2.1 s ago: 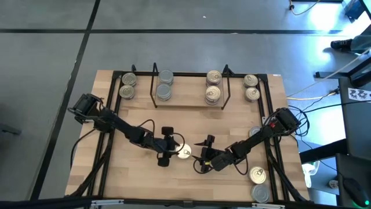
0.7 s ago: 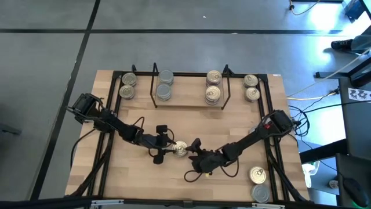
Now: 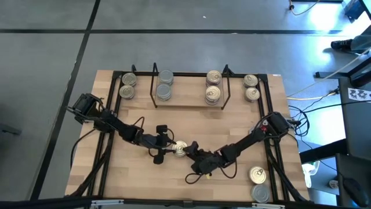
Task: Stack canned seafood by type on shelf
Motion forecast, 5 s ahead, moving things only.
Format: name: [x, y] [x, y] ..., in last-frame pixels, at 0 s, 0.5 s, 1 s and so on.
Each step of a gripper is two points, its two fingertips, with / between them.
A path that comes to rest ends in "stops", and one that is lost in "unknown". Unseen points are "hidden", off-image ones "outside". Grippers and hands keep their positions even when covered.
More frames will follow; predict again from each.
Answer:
gold-lidded pink can: [180, 149] [180, 149] [180, 148] [181, 147] [182, 141] [181, 117] [186, 90] [194, 80] [196, 80] stops
robot's left gripper: [175, 144]/[175, 150] [175, 144]/[175, 150] [175, 144]/[175, 150] [175, 143]/[175, 149] [167, 135]/[167, 141] [163, 132]/[164, 139] stops
robot's right gripper: [187, 154]/[183, 148] [187, 153]/[182, 147] [184, 150]/[180, 144] [184, 150]/[181, 145] [184, 144]/[183, 138] [184, 120]/[183, 115] [188, 94]/[189, 87] [195, 84]/[198, 78] [196, 84]/[200, 78] [198, 84]/[202, 78] [197, 87]/[202, 79]

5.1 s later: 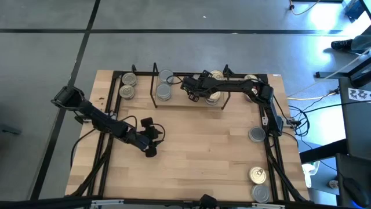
robot's right gripper: [197, 87]/[202, 79] [195, 88]/[199, 80] [196, 90]/[200, 82] [195, 98]/[198, 88] [201, 95]/[203, 86] [205, 96]/[207, 87] [200, 106]/[202, 96] [215, 133]/[218, 122] [242, 164]/[247, 154] [255, 183]/[261, 174] [250, 180]/[254, 172]

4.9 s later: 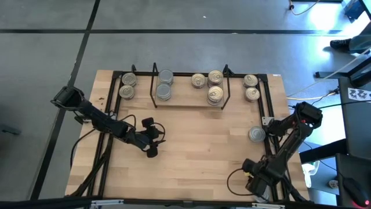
gold-lidded pink can: hidden hidden hidden [198, 145] [191, 145] [192, 147] [192, 147] [190, 147] stops
robot's left gripper: [165, 133]/[166, 140] [165, 133]/[166, 140] [165, 133]/[166, 140] [166, 134]/[168, 141] [175, 137]/[176, 144] [187, 143]/[187, 150] [190, 144]/[190, 151] [187, 143]/[187, 150] [184, 143]/[184, 150] stops
robot's right gripper: [253, 180]/[257, 172] [233, 167]/[237, 159] [214, 157]/[217, 150] [198, 151]/[201, 144] [188, 151]/[191, 143] [201, 156]/[202, 147] [203, 155]/[205, 146] [202, 155]/[203, 147] [197, 159]/[198, 146] [196, 156]/[192, 146] [195, 152]/[190, 143]

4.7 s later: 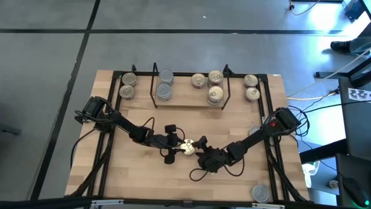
gold-lidded pink can: [188, 147] [188, 147] [187, 146] [187, 146] [186, 137] [186, 127] hidden hidden hidden hidden [199, 75]
robot's left gripper: [184, 143]/[184, 150] [184, 143]/[184, 150] [184, 143]/[184, 150] [184, 142]/[184, 148] [173, 134]/[174, 141] [167, 129]/[168, 136] [162, 127]/[163, 134] [157, 118]/[159, 124] stops
robot's right gripper: [195, 153]/[191, 144] [195, 151]/[190, 142] [192, 151]/[187, 143] [190, 151]/[188, 145] [187, 150]/[186, 143] [189, 126]/[188, 119] [194, 89]/[196, 82] [197, 79]/[199, 73] [196, 78]/[198, 71] [198, 78]/[200, 72] [196, 82]/[198, 74]

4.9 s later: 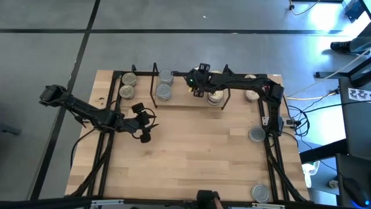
robot's left gripper: [157, 117]/[158, 124] [157, 117]/[158, 124] [157, 117]/[158, 124] [156, 117]/[158, 123] [148, 104]/[151, 110] [132, 97]/[138, 100] [127, 89]/[132, 92] [128, 90]/[133, 94] [124, 92]/[129, 96] [123, 88]/[129, 91] [123, 88]/[129, 92]
robot's right gripper: [197, 81]/[199, 72] [199, 84]/[201, 75] [197, 87]/[198, 78] [194, 103]/[195, 94] [194, 131]/[194, 122] [194, 137]/[195, 128] [193, 138]/[195, 130] stops

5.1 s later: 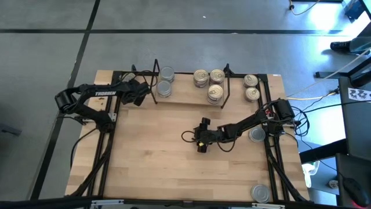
robot's left gripper: [123, 89]/[128, 92] [124, 90]/[129, 93] [127, 95]/[132, 99] [133, 101]/[138, 105] [146, 113]/[150, 117] [162, 124]/[164, 130] [175, 133]/[176, 139] [173, 135]/[173, 141] [169, 133]/[170, 139] stops
robot's right gripper: [192, 140]/[193, 131] [192, 140]/[193, 131] [192, 140]/[193, 131] [192, 140]/[193, 131] [192, 141]/[193, 133] [193, 145]/[194, 136] [191, 145]/[192, 137] [185, 145]/[186, 136] [183, 146]/[183, 136] [182, 145]/[179, 137] [182, 143]/[178, 136]

